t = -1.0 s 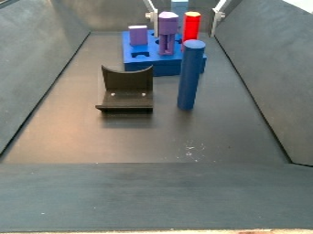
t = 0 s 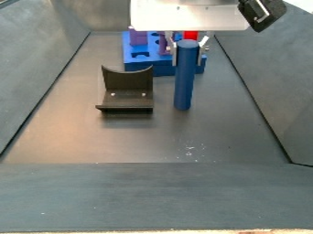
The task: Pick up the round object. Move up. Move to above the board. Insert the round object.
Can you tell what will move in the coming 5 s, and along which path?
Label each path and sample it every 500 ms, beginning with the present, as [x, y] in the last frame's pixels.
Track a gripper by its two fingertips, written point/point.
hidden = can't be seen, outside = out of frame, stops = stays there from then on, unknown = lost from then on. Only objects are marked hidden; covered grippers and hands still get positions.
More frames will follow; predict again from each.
dark blue cylinder: [185, 75] [185, 75] [185, 74] [184, 74] [184, 74] [183, 74] [183, 74] [183, 73] [185, 73] [200, 63] [220, 39]
gripper: [174, 64]/[198, 63] [176, 63]/[194, 63] [174, 60]/[192, 60] [174, 63]/[192, 63] [174, 63]/[192, 63] [174, 63]/[192, 63] [174, 63]/[192, 63] [174, 63]/[192, 63] [174, 63]/[192, 63] [193, 50]/[212, 49] [218, 19]/[238, 18]

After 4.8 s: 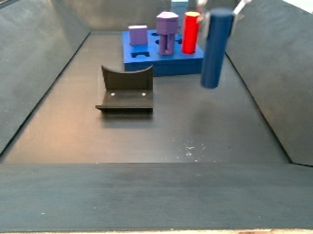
dark blue cylinder: [216, 48] [226, 26] [207, 9] [185, 2] hidden hidden hidden hidden [162, 20] [162, 26] [162, 30]
gripper: [209, 34]/[229, 33] outside outside outside outside outside outside [155, 3]/[168, 4] [157, 3]/[170, 4] [157, 13]/[169, 13] [156, 22]/[168, 23]

